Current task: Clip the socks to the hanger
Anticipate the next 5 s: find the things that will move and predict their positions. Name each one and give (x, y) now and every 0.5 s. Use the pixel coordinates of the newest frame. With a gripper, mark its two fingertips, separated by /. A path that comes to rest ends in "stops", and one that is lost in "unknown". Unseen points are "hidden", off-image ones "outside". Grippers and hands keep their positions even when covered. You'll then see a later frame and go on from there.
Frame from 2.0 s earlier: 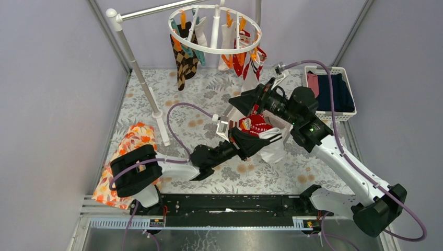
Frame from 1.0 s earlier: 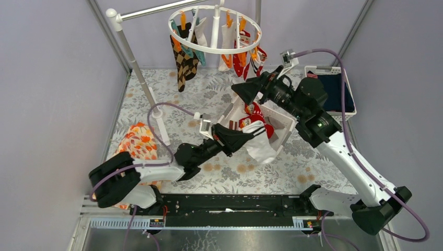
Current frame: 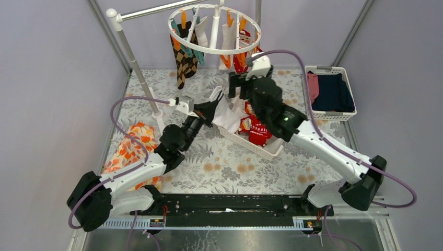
robot's left gripper: (218, 100)/(218, 100) (211, 103)/(211, 103) stops
robot's right gripper: (230, 79)/(253, 74) (232, 69)/(253, 68) (233, 67)/(250, 65) (234, 58)/(253, 57) (239, 52)/(257, 52) (238, 52)/(253, 52) (247, 49)/(255, 49) (247, 50)/(256, 50) (257, 46)/(265, 46) (271, 41)/(279, 42) (258, 61)/(269, 59)

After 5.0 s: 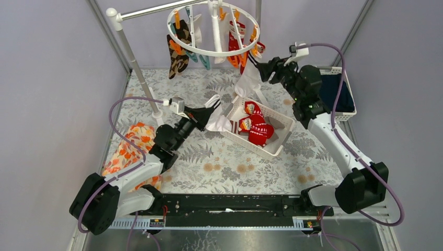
white sock with black stripes: (217, 115) (217, 115) (217, 115) (217, 115) (217, 115) (220, 115) (223, 118) (223, 132) (222, 141) (238, 131) (255, 121)
robot's left gripper: (213, 106)/(213, 106) (212, 105)/(212, 105) (212, 105)/(212, 105) (211, 105)/(211, 105) (211, 105)/(211, 105) (212, 106)/(212, 106) (221, 106)/(221, 106) (220, 123)/(220, 123) (222, 128)/(222, 128) (222, 128)/(222, 128) (213, 97)/(224, 112)
robot's right gripper: (258, 64)/(269, 61) (238, 84)/(250, 73) (236, 81)/(249, 71) (228, 70)/(242, 64) (233, 67)/(250, 62) (240, 78)/(258, 70) (236, 124)/(248, 108) (228, 136)/(234, 117) (226, 137)/(228, 124) (225, 134)/(225, 133) (250, 118)/(250, 118)

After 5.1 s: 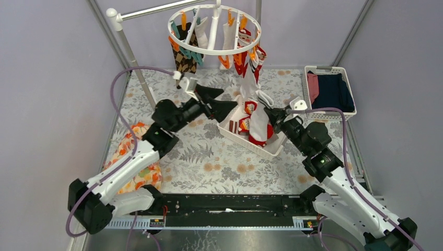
white sock with black stripes: (260, 118) (270, 116) (270, 116) (268, 118) (267, 119) (267, 119) (267, 119) (267, 119) (266, 119) (254, 114) (238, 106)
robot's left gripper: (225, 90)/(237, 101) (232, 77)/(249, 76) (235, 65)/(250, 61) (231, 59)/(245, 55) (230, 51)/(242, 48) (232, 51)/(243, 48) (229, 51)/(241, 48) (230, 49)/(238, 47) (232, 48)/(235, 47) (220, 51)/(224, 50) (219, 51)/(222, 50)
robot's right gripper: (265, 107)/(265, 107) (272, 107)/(272, 107) (273, 107)/(273, 107) (274, 107)/(274, 107) (274, 108)/(274, 108) (273, 109)/(273, 109) (273, 109)/(273, 109) (273, 109)/(273, 109) (272, 109)/(272, 109) (258, 108)/(258, 108) (233, 92)/(233, 92)

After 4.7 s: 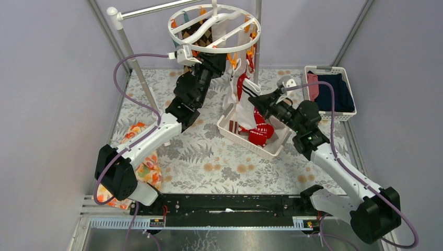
white sock with black stripes: (246, 107) (230, 104) (230, 100) (233, 99) (227, 105) (218, 113) (227, 98) (230, 97) (229, 97) (227, 95) (224, 95)
robot's left gripper: (219, 51)/(222, 49) (219, 51)/(222, 50) (217, 53)/(221, 52) (217, 54)/(220, 53) (217, 56)/(220, 54) (217, 55)/(220, 54) (216, 56)/(220, 55) (215, 56)/(219, 55) (214, 57)/(218, 56) stops
robot's right gripper: (249, 97)/(249, 97) (227, 87)/(227, 87) (233, 83)/(233, 83) (233, 83)/(233, 83) (230, 84)/(230, 84) (218, 97)/(218, 97) (225, 83)/(225, 83) (231, 79)/(231, 79) (231, 79)/(231, 79) (229, 77)/(229, 77) (219, 79)/(219, 79)

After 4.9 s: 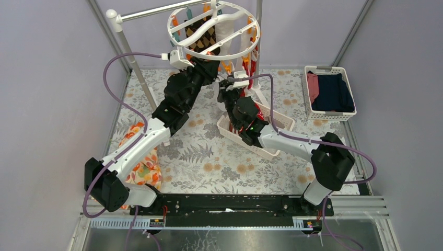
white sock with black stripes: (225, 94) (221, 99) (218, 102) (220, 97) (221, 92) (220, 91) (220, 92) (217, 93) (217, 94) (218, 96) (219, 98)
robot's left gripper: (213, 60)/(216, 59) (212, 59)/(215, 58) (212, 59)/(215, 58) (212, 59)/(215, 58) (213, 59)/(216, 58) (213, 59)/(216, 58) (213, 59)/(216, 58) (213, 59)/(216, 58) (213, 59)/(216, 58) (209, 62)/(219, 57) (200, 70)/(213, 64)
robot's right gripper: (220, 78)/(220, 78) (225, 97)/(225, 97) (214, 85)/(214, 85) (222, 75)/(222, 75) (224, 71)/(224, 71) (220, 70)/(220, 70) (217, 70)/(217, 70) (215, 71)/(215, 71) (214, 71)/(214, 71) (216, 71)/(216, 71) (214, 80)/(223, 77)

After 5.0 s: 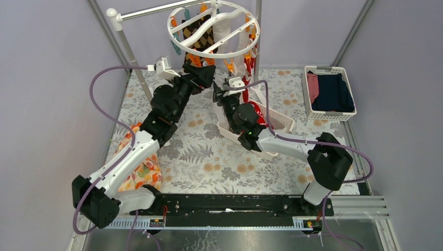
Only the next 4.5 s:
white sock with black stripes: (219, 98) (218, 90) stops
red patterned sock: (258, 125) (258, 125) (258, 125) (258, 125) (258, 125) (258, 125) (258, 125) (259, 125) (264, 122) (265, 120)
robot's left gripper: (198, 71)/(212, 64) (190, 86)/(205, 87) (194, 128)/(207, 135) (196, 118)/(211, 125) (189, 128)/(206, 135) (186, 126)/(203, 133) (184, 125)/(201, 131) (183, 125)/(200, 131) (184, 125)/(201, 131) (203, 132)/(213, 137)
robot's right gripper: (214, 81)/(225, 78) (214, 98)/(234, 85) (237, 125)/(255, 110) (255, 119)/(275, 114) (254, 120)/(273, 118) (255, 118)/(268, 118) (253, 113)/(261, 113) (252, 116)/(258, 116) (261, 116)/(261, 116) (270, 104)/(270, 104)

